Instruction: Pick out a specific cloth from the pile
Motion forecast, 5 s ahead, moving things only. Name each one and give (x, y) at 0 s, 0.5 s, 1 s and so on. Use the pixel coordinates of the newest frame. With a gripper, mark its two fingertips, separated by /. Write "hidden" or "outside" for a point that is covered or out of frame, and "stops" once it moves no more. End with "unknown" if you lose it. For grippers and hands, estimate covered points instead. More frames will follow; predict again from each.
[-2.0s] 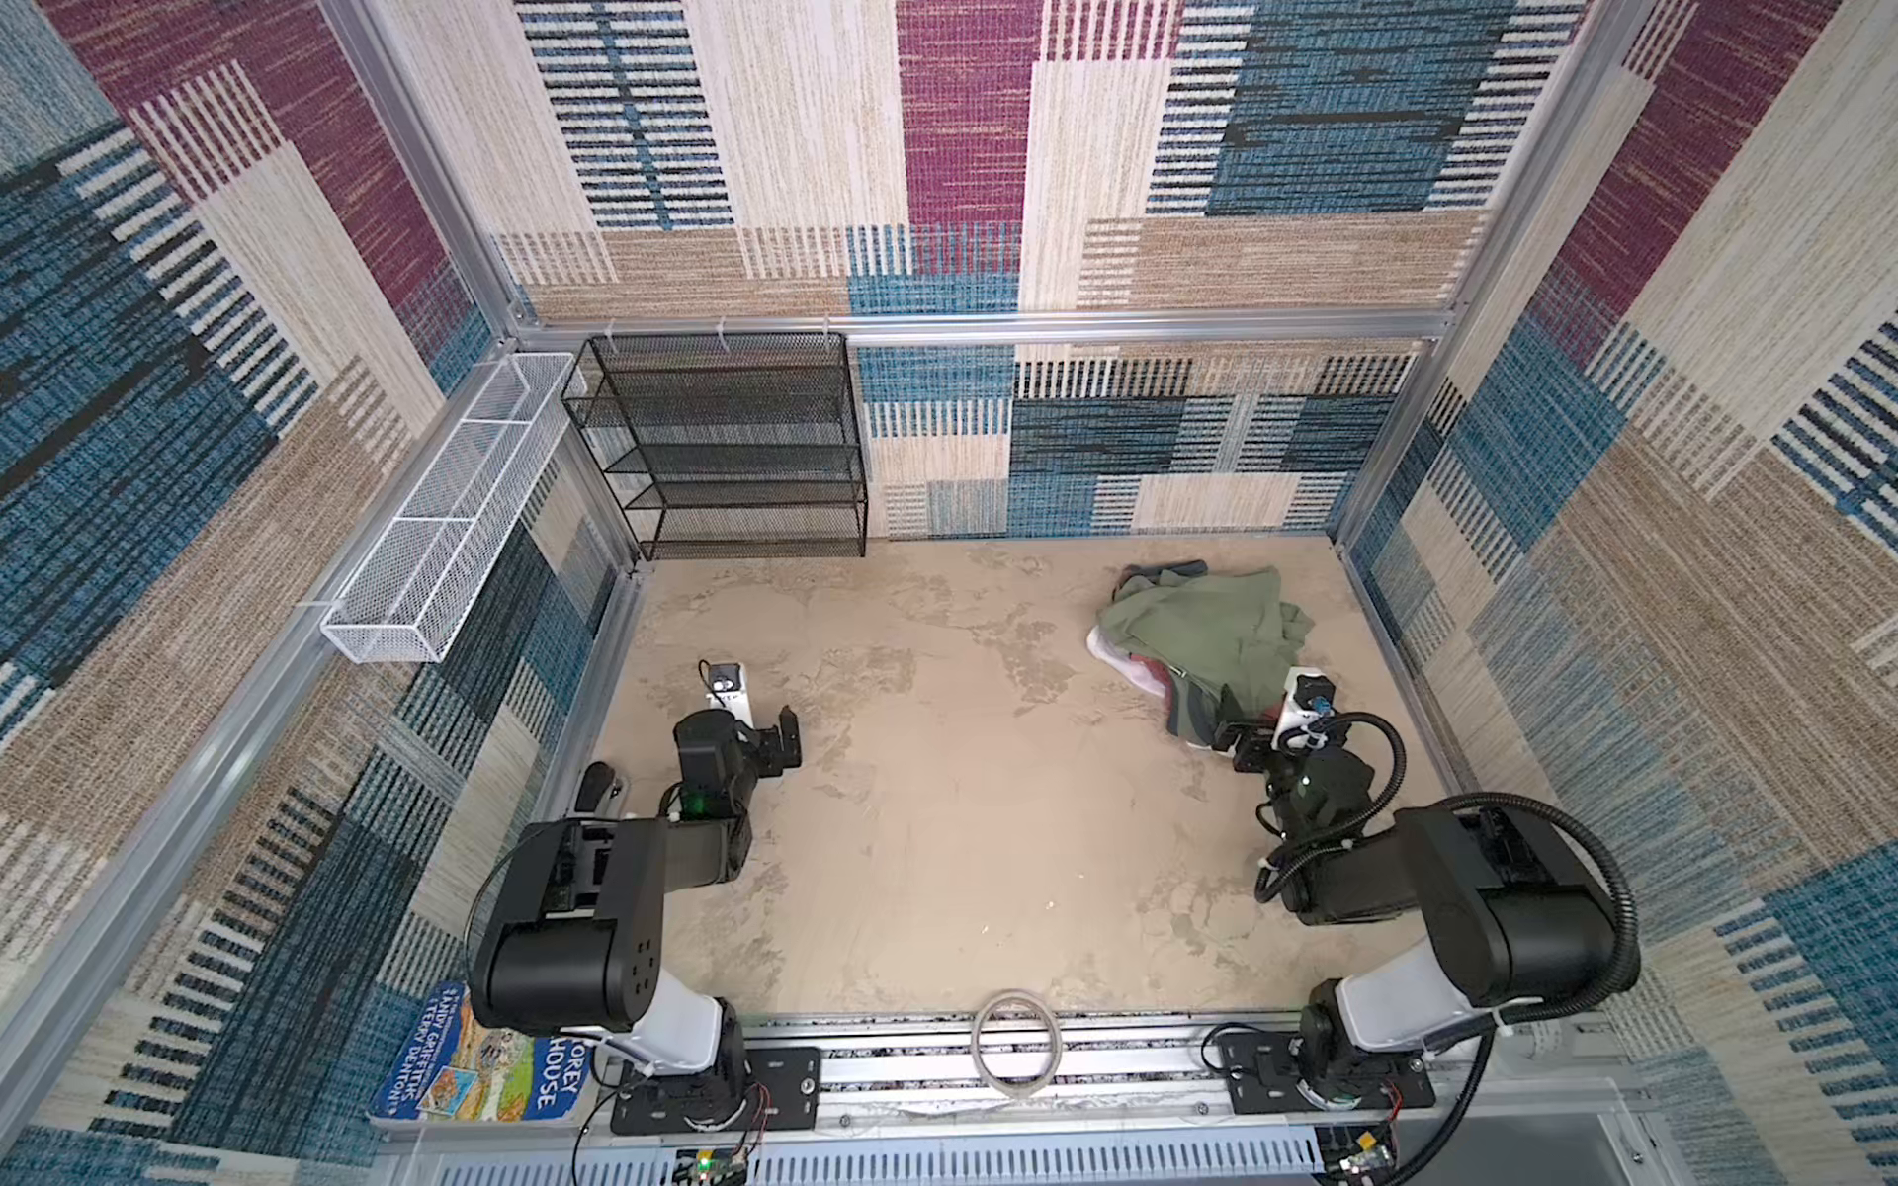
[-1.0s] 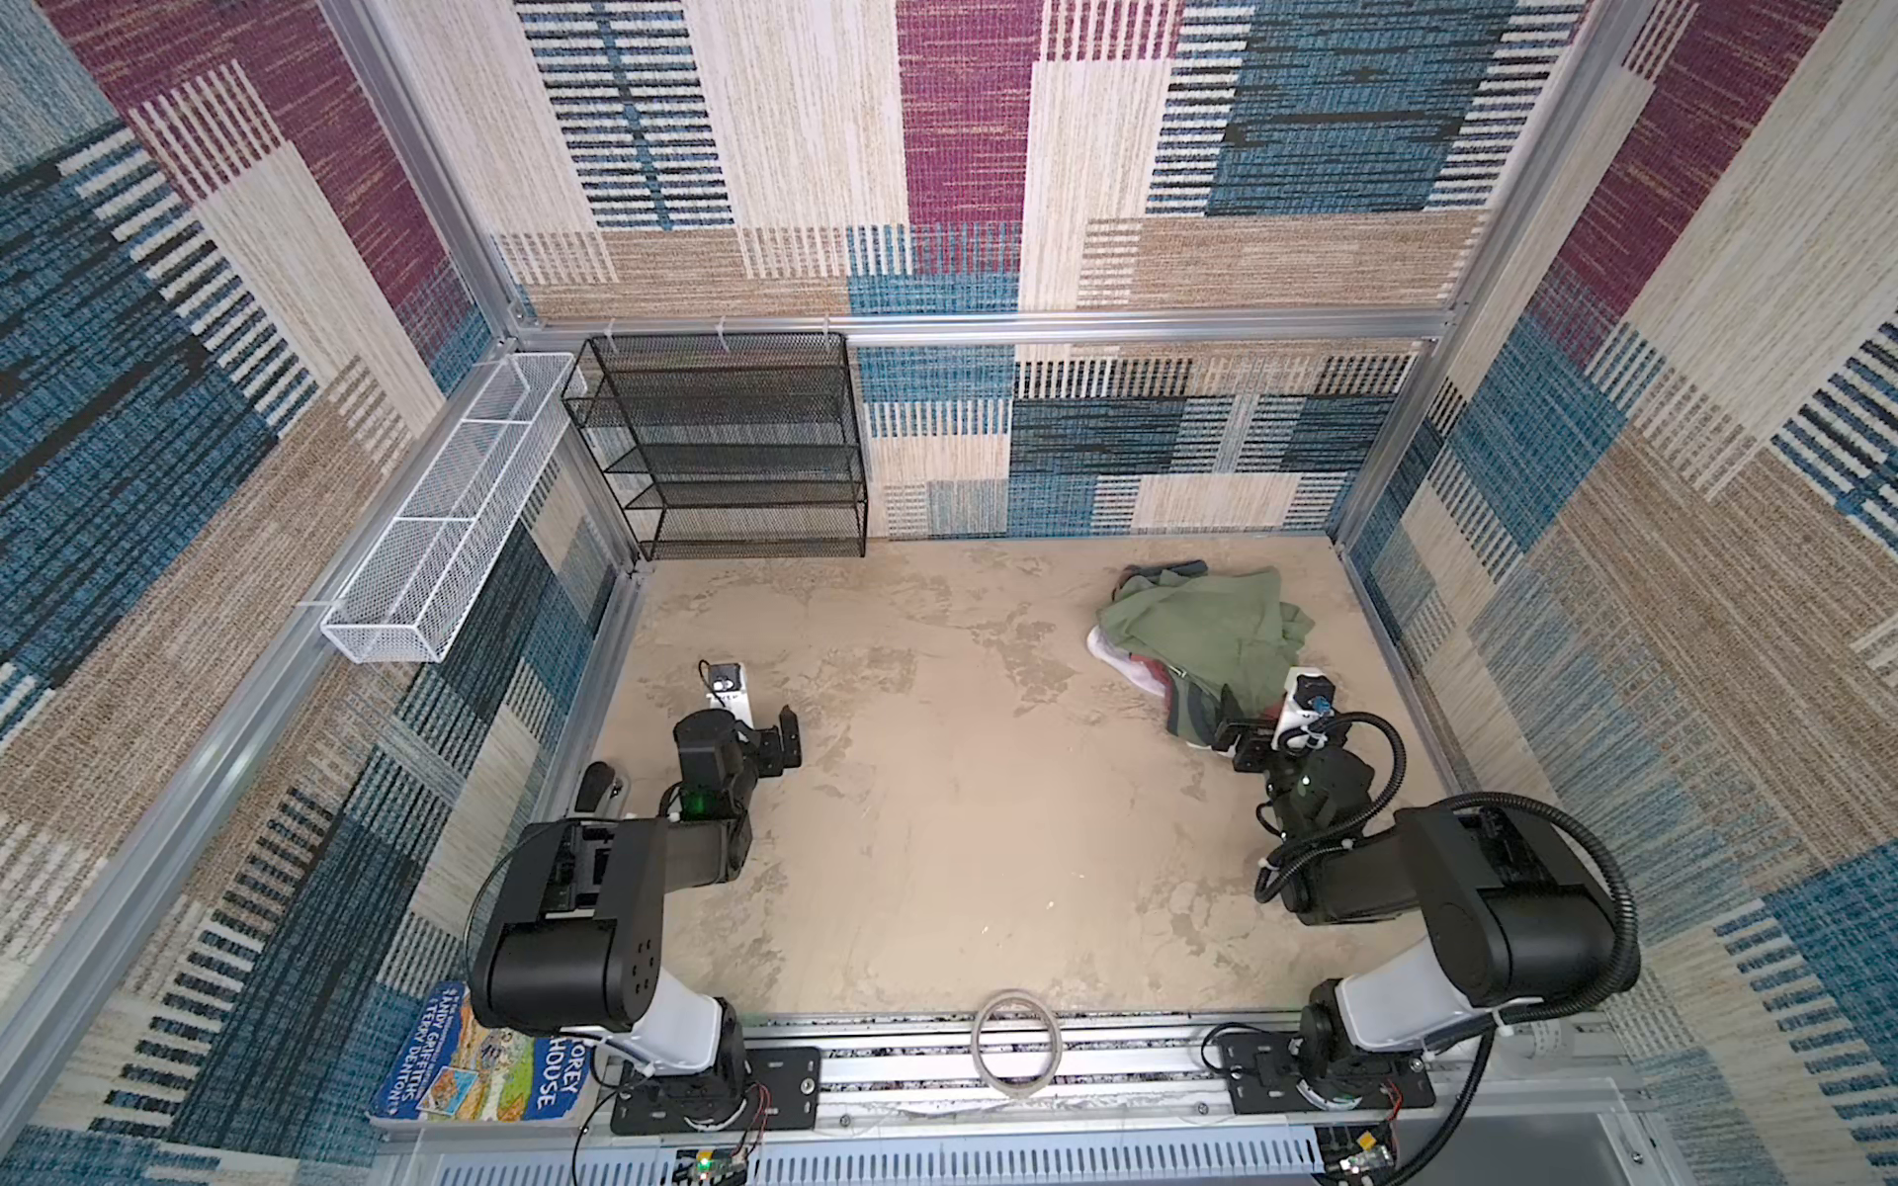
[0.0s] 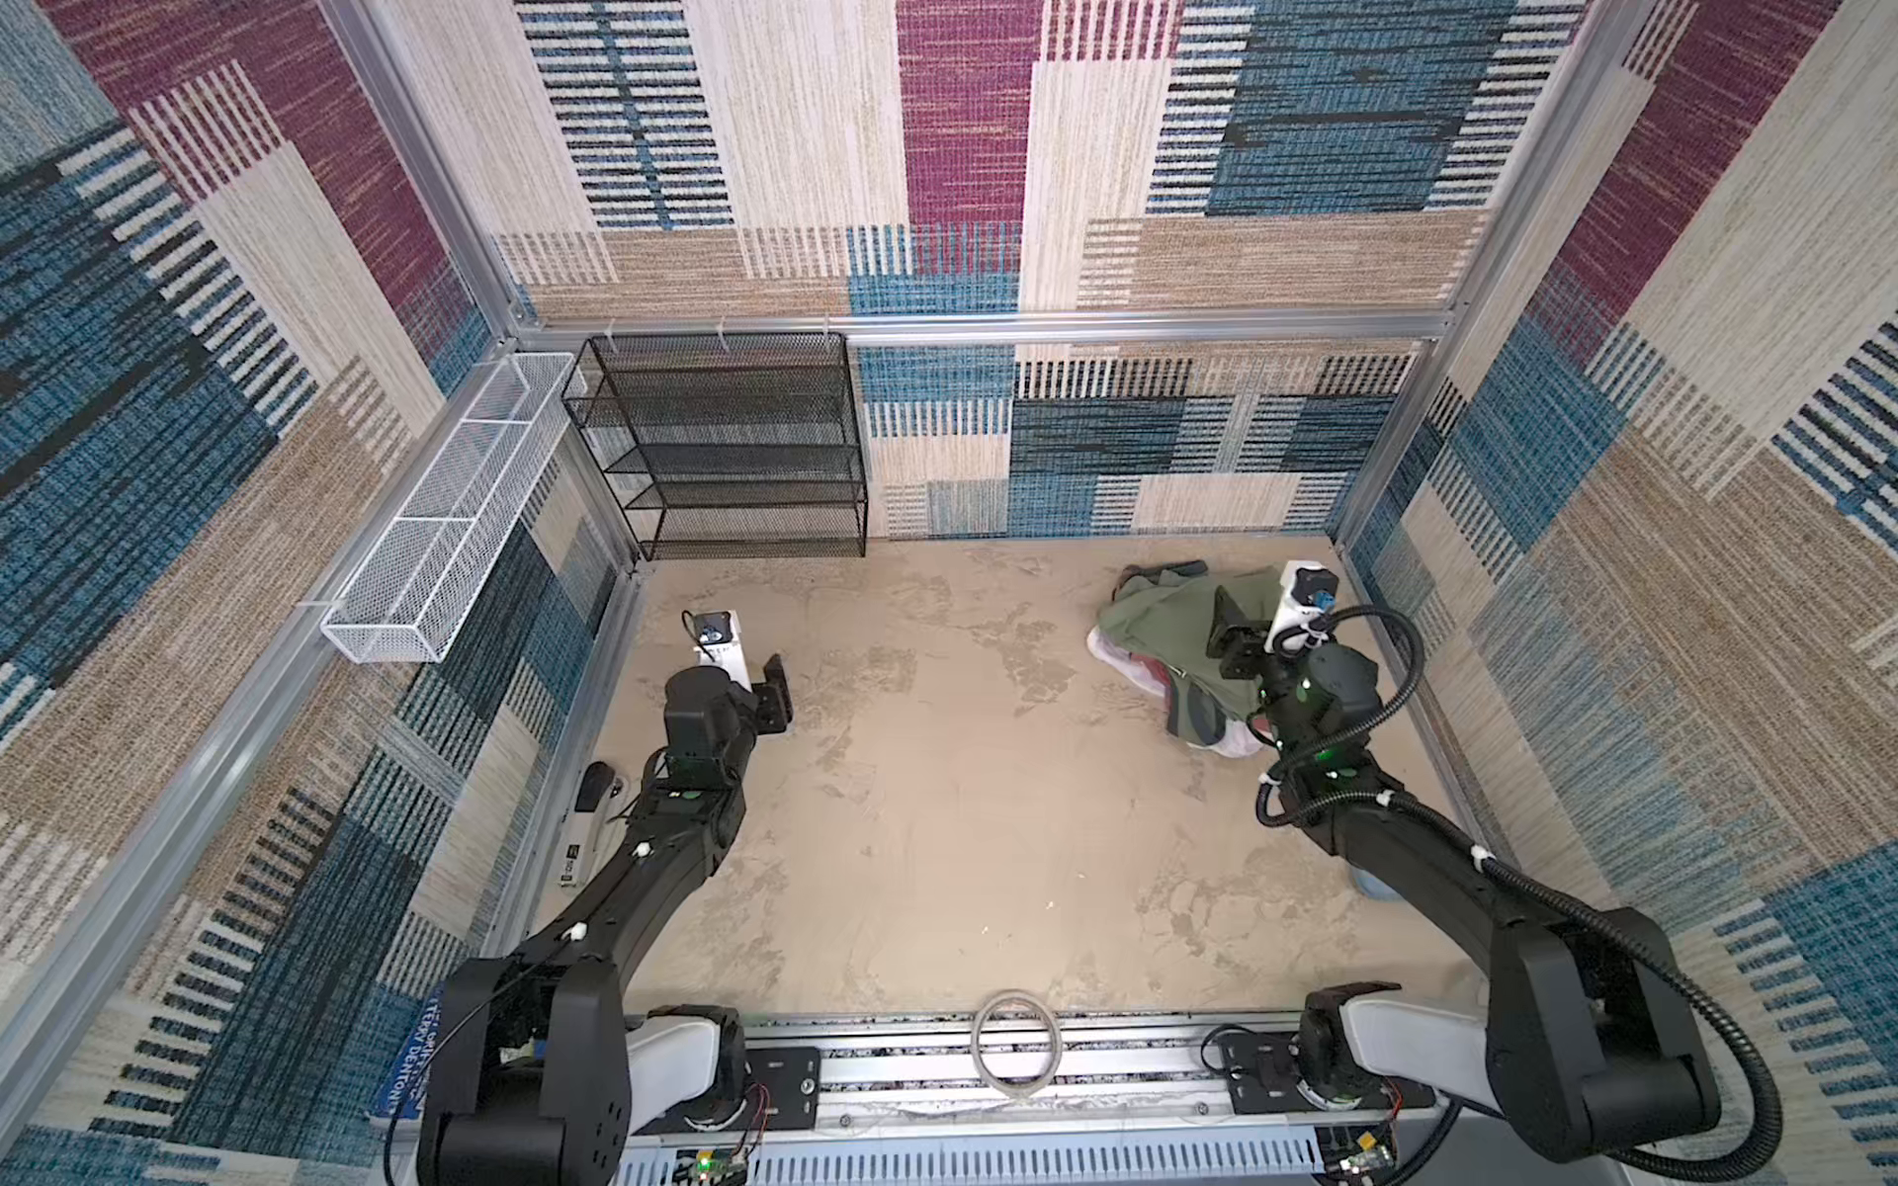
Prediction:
white cloth: (1163, 679) (1163, 679) (1163, 679) (1163, 679) (1163, 679) (1168, 684) (1191, 694) (1222, 694) (1210, 672) (1193, 645) (1161, 603)
olive green cloth: (1207, 637) (1207, 637) (1207, 637) (1207, 637) (1207, 637) (1209, 636) (1220, 632) (1243, 626) (1239, 615) (1231, 606) (1220, 613)
robot's left gripper: (726, 663)/(777, 658) (786, 680)/(831, 675) (794, 694)/(838, 687) (793, 694)/(837, 686) (794, 693)/(838, 686) (793, 691)/(837, 683) (793, 690)/(837, 682) (798, 687)/(840, 678) (797, 682)/(839, 673) (797, 669)/(839, 659) (797, 657)/(838, 648)
robot's right gripper: (1219, 591)/(1283, 593) (1083, 659)/(1104, 655) (1058, 659)/(1078, 658) (1070, 639)/(1096, 639) (1082, 638)/(1110, 638) (1102, 641)/(1106, 640) (1124, 615)/(1126, 615) (1156, 567)/(1158, 567) (1181, 524)/(1184, 525) (1199, 473)/(1201, 473) (1203, 420)/(1206, 420)

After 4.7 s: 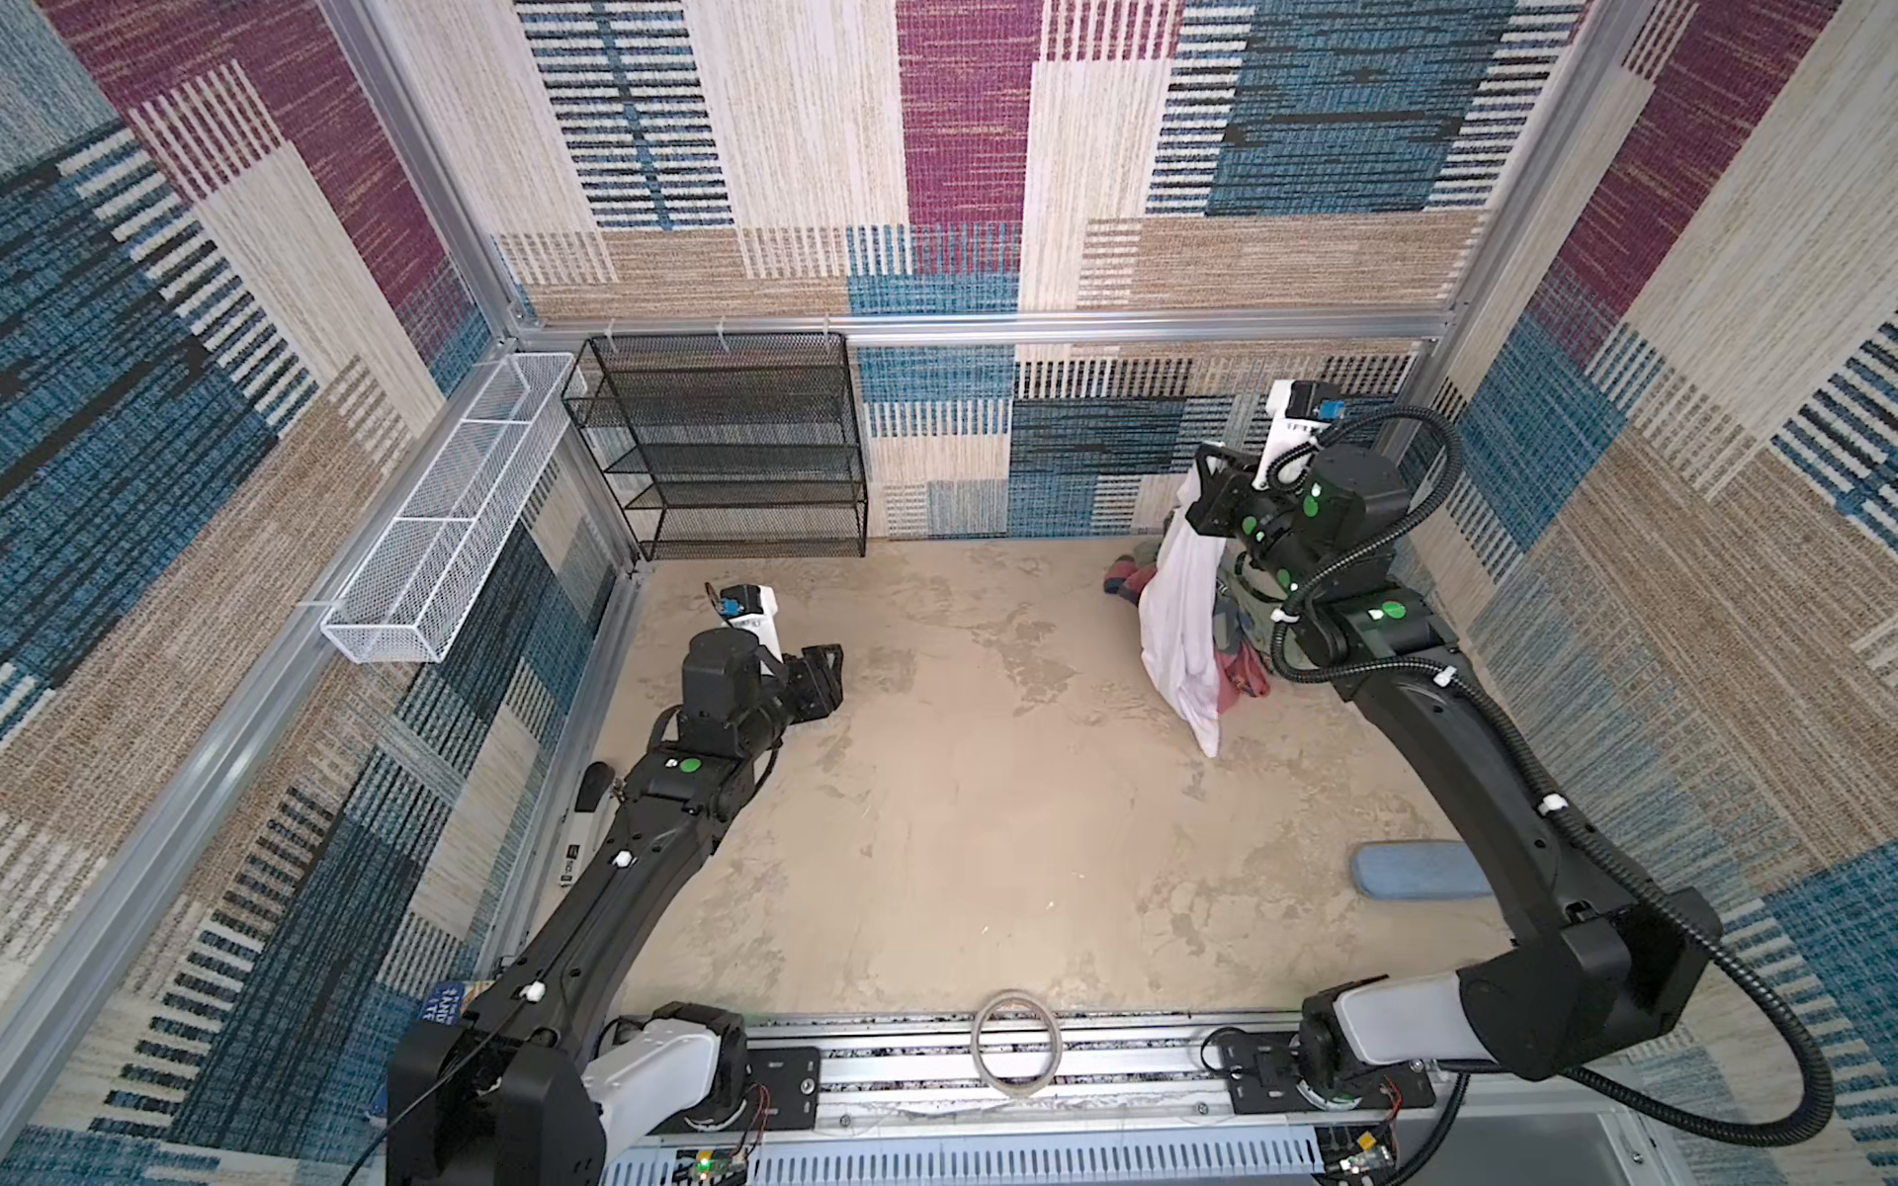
white cloth: (1183, 620) (1147, 591) (1088, 557) (977, 555) (835, 615) (807, 702) (812, 720) (820, 714) stops
red cloth: (1198, 637) (1184, 666) (1165, 676) stops
robot's left gripper: (797, 659)/(839, 650) (795, 657)/(836, 648) (776, 645)/(819, 635) (733, 676)/(779, 666) (724, 714)/(769, 705) (723, 726)/(767, 717) (743, 720)/(784, 710) (766, 711)/(804, 702) (765, 711)/(802, 702) (765, 719)/(803, 710) (792, 728)/(828, 720)
robot's right gripper: (1199, 449)/(1201, 449) (1214, 383)/(1217, 383) (1136, 320)/(1138, 319) (949, 321)/(950, 320) (795, 438)/(796, 437) (749, 551)/(750, 550) (749, 603)/(775, 596) (785, 557)/(819, 549) (802, 598)/(848, 587) (825, 637)/(876, 614) (888, 643)/(938, 621)

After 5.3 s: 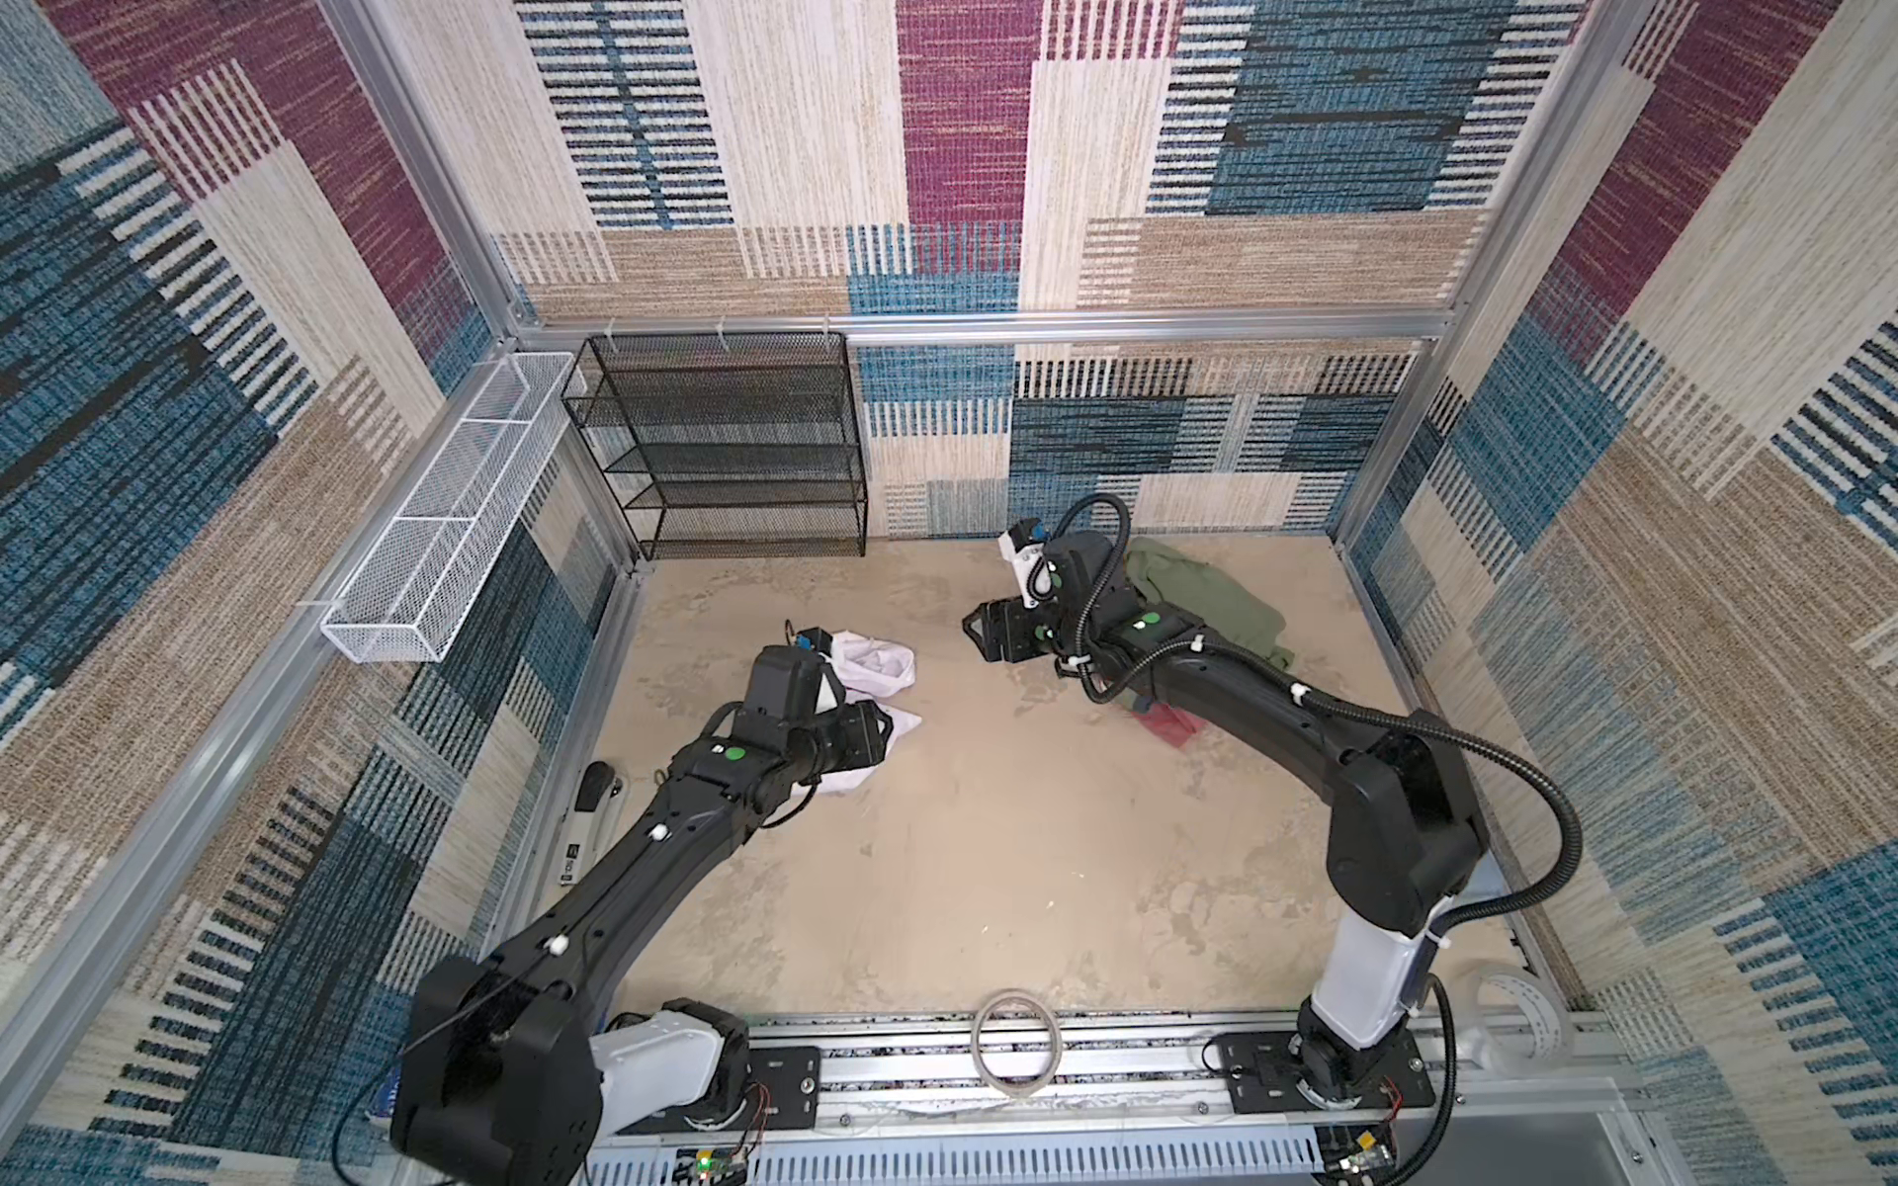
robot's left gripper: (854, 729)/(890, 723) (882, 730)/(912, 729) (885, 733)/(911, 732) (889, 721)/(890, 721) (852, 681)/(854, 681) (796, 653)/(798, 653) (826, 598)/(827, 597) (844, 622)/(868, 622) (795, 690)/(834, 683) (796, 764)/(834, 749) (786, 773)/(820, 753)
robot's right gripper: (965, 625)/(1014, 614) (1035, 633)/(1086, 627) (1045, 620)/(1097, 616) (1058, 620)/(1110, 616) (1054, 620)/(1104, 615) (1049, 618)/(1097, 612) (1048, 620)/(1096, 614) (1049, 622)/(1097, 616) (1037, 617)/(1084, 611) (1024, 619)/(1067, 613) (1024, 619)/(1067, 613)

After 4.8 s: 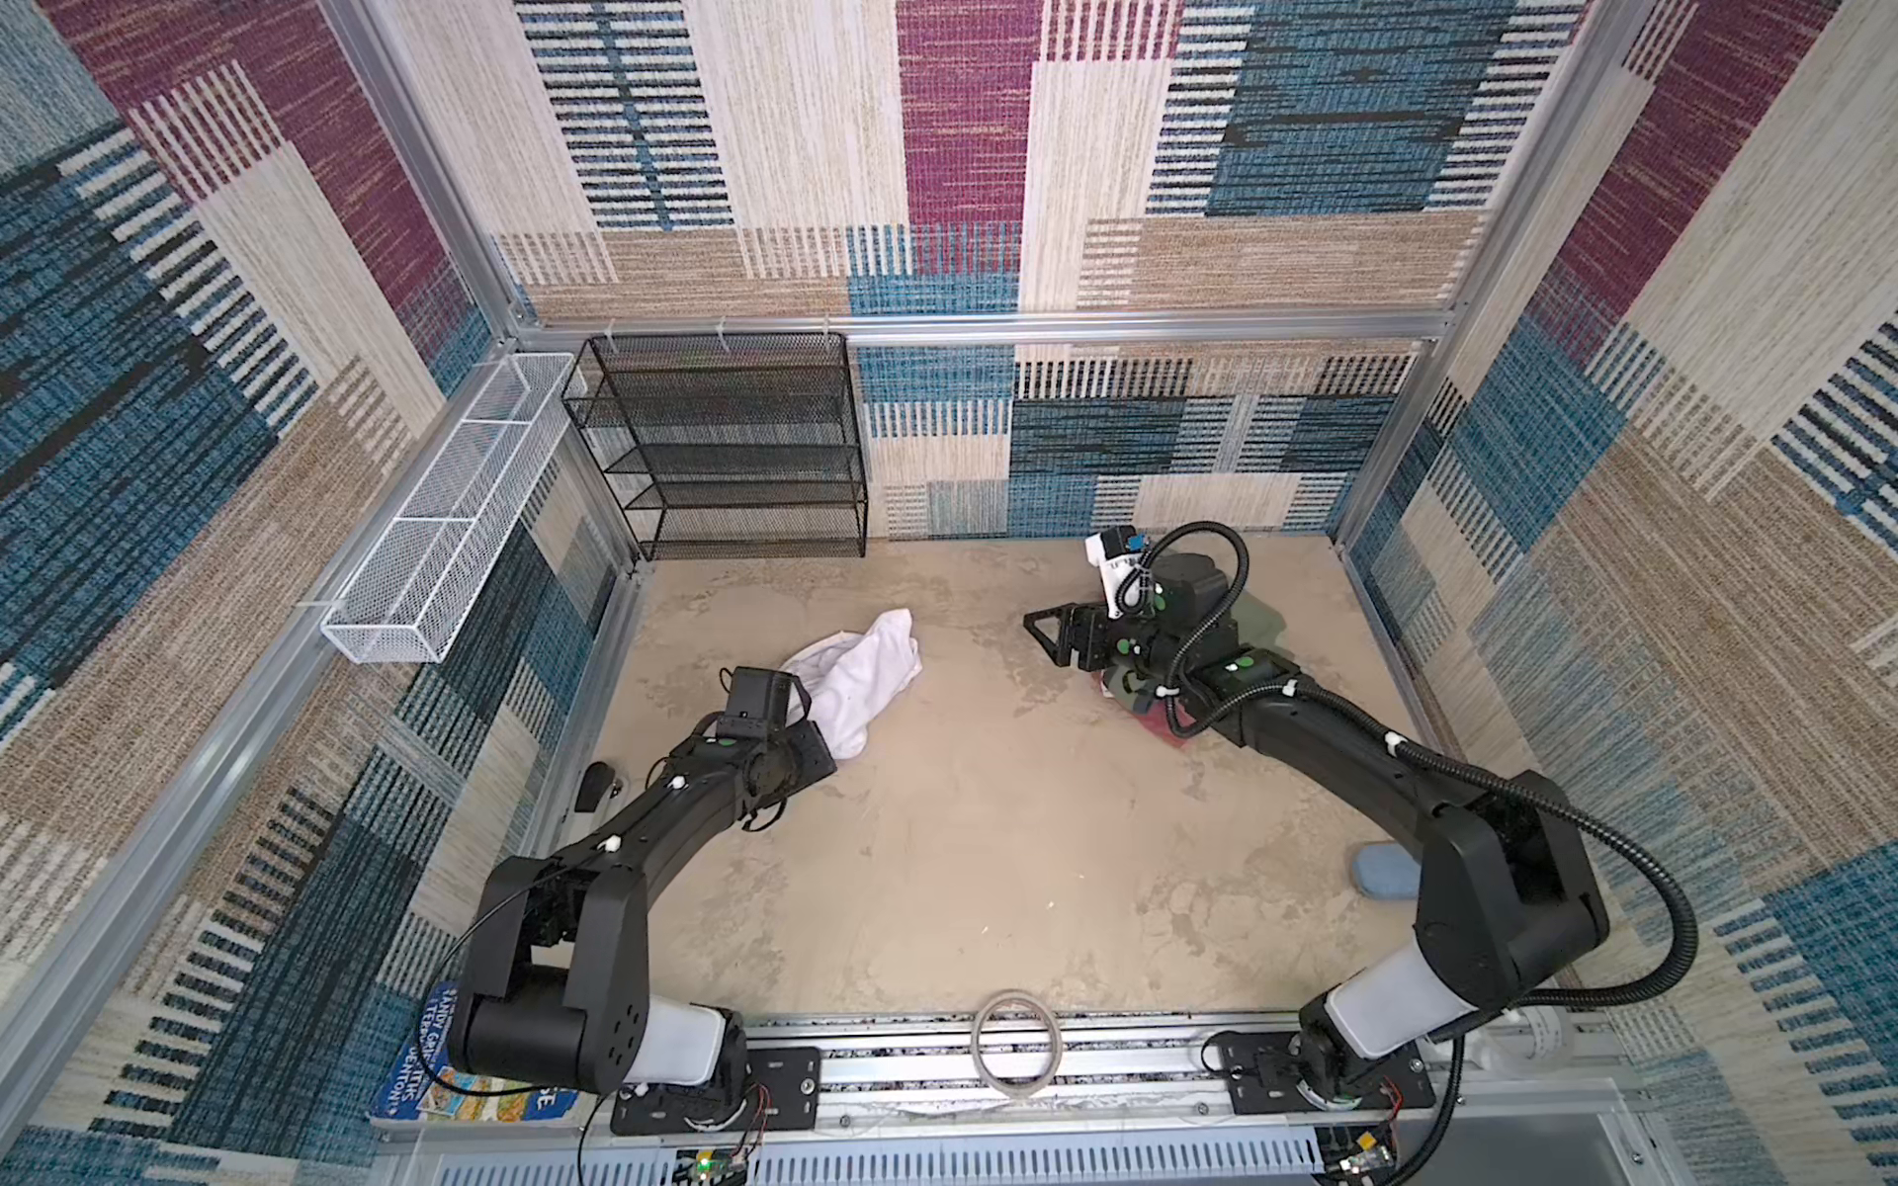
white cloth: (845, 685) (847, 680) (843, 683) (818, 719) (822, 728) (826, 727) (827, 726) (783, 694) (756, 682) stops
robot's left gripper: (790, 772)/(826, 753) (794, 747)/(820, 731) (787, 730)/(789, 729) (786, 672)/(788, 671) (879, 675)/(880, 675) (854, 679)/(879, 671) (849, 723)/(866, 717) (797, 695)/(810, 687) (776, 669)/(792, 658) (777, 673)/(814, 655) (736, 703)/(780, 692)
robot's right gripper: (1026, 620)/(1069, 613) (1024, 619)/(1067, 613) (1027, 618)/(1070, 612) (1024, 627)/(1065, 621) (1034, 629)/(1076, 623) (1035, 628)/(1078, 623) (1033, 625)/(1075, 620) (1036, 618)/(1080, 614) (1046, 613)/(1094, 609) (1175, 613)/(1239, 618) (1249, 684)/(1323, 703)

